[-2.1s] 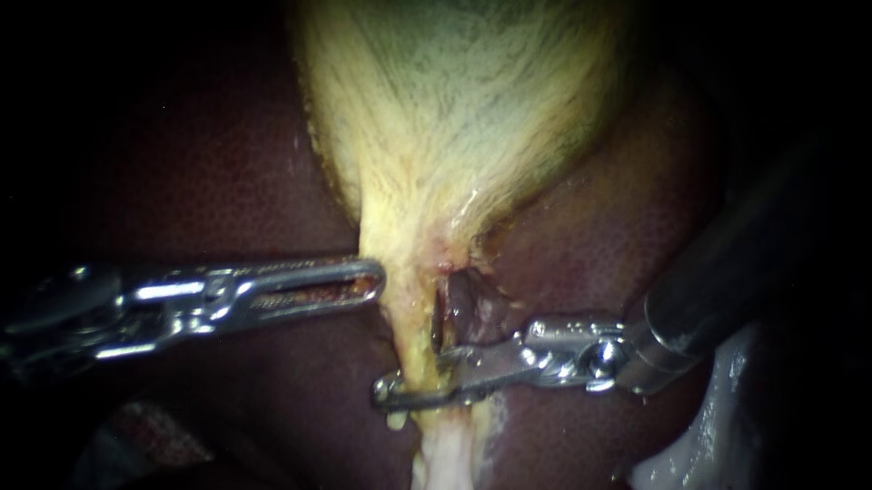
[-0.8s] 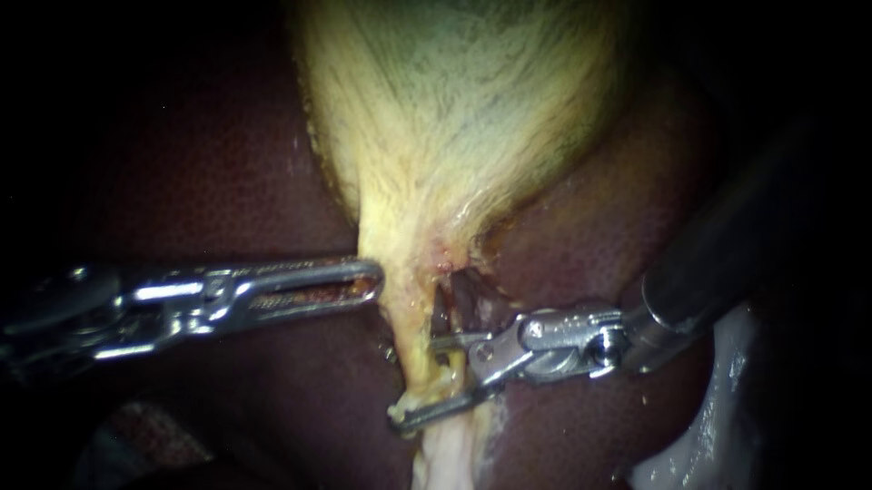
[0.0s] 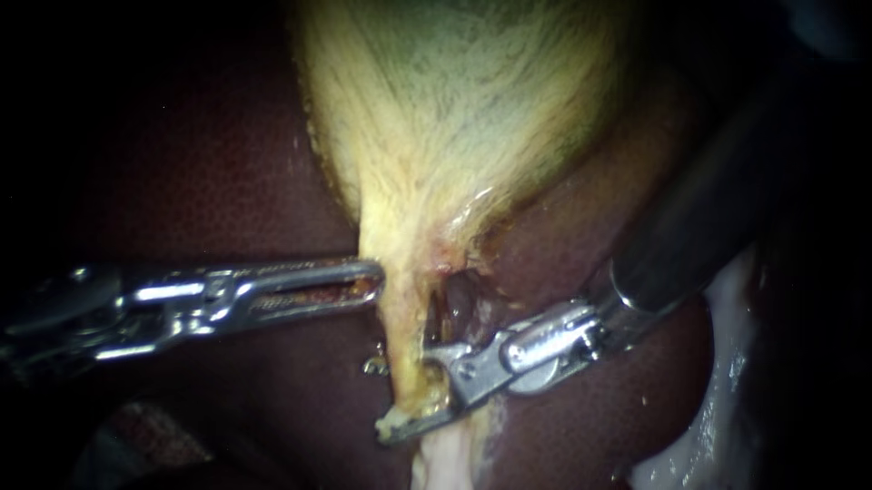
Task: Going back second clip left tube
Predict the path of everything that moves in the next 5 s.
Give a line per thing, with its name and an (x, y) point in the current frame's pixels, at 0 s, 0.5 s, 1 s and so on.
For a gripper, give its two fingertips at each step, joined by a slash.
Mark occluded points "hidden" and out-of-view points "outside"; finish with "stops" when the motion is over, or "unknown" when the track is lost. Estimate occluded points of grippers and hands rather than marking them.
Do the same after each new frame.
white plastic surgical clip: (411, 412) (436, 410) (404, 413) (397, 415) (394, 421) (390, 424) (386, 421) (396, 414) (420, 402) (398, 410) (390, 412)
right gripper: (364, 365)/(379, 441) (392, 363)/(414, 441) (356, 368)/(373, 443) (348, 369)/(364, 445) (347, 374)/(363, 451) (346, 379)/(358, 452) (344, 379)/(352, 447) (355, 371)/(363, 440) (383, 355)/(388, 429) (362, 363)/(362, 437) (354, 365)/(354, 440)

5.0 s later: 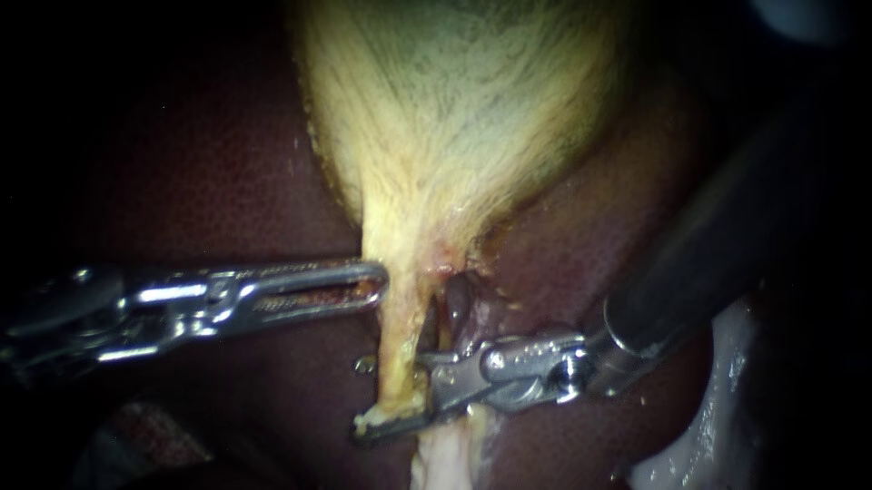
white plastic surgical clip: (390, 412) (402, 421) (406, 418) (399, 415) (394, 415) (396, 415) (404, 413) (409, 409) (412, 406) (411, 404) (399, 411)
right gripper: (354, 365)/(354, 440) (365, 369)/(369, 446) (376, 374)/(371, 447) (365, 370)/(366, 444) (360, 373)/(361, 443) (370, 380)/(362, 444) (381, 378)/(370, 442) (385, 375)/(374, 437) (389, 372)/(377, 432) (389, 369)/(375, 429) (379, 367)/(361, 436)

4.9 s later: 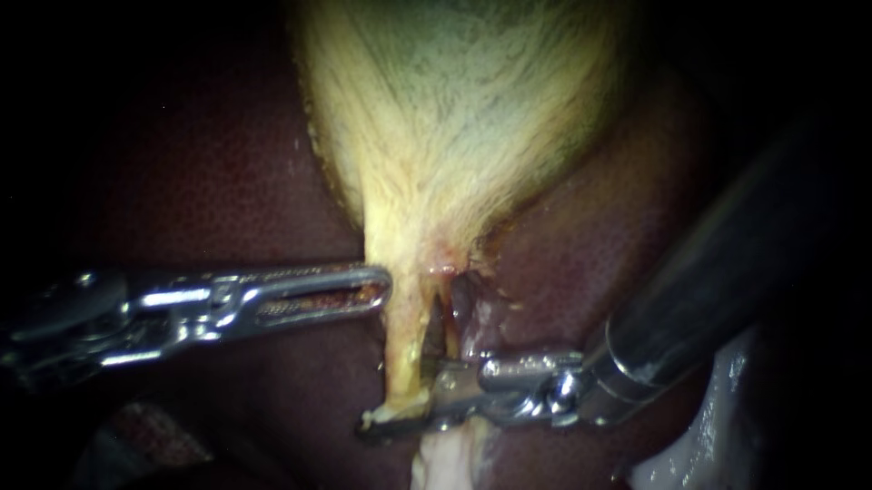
white plastic surgical clip: (398, 410) (402, 415) (403, 407) (396, 406) (394, 410) (400, 409) (408, 406) (418, 395) (421, 390) stops
right gripper: (380, 366)/(360, 434) (373, 369)/(367, 442) (371, 365)/(369, 434) (360, 366)/(364, 433) (352, 372)/(361, 439) (353, 378)/(367, 446) (357, 384)/(375, 453) (372, 358)/(384, 431) (400, 339)/(414, 416) (468, 318)/(479, 401) (512, 296)/(524, 383)

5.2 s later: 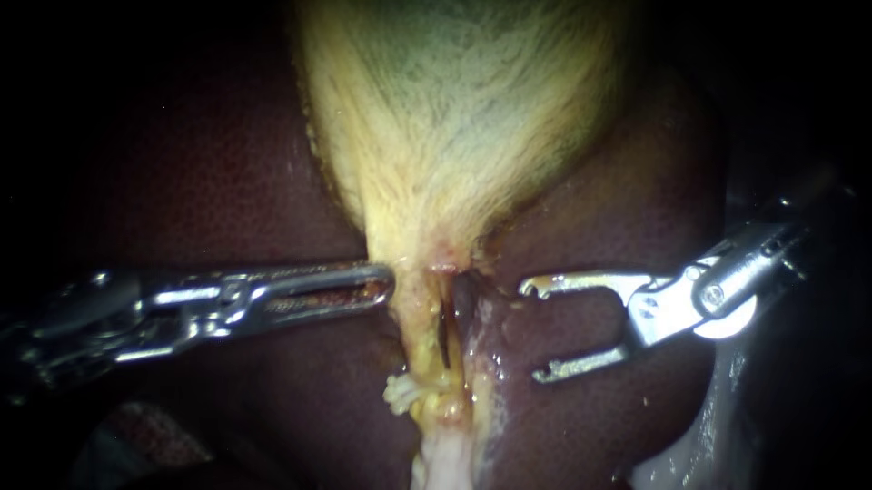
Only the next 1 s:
left gripper: (394, 279)/(391, 290) (420, 274)/(418, 285) (437, 275)/(435, 286)

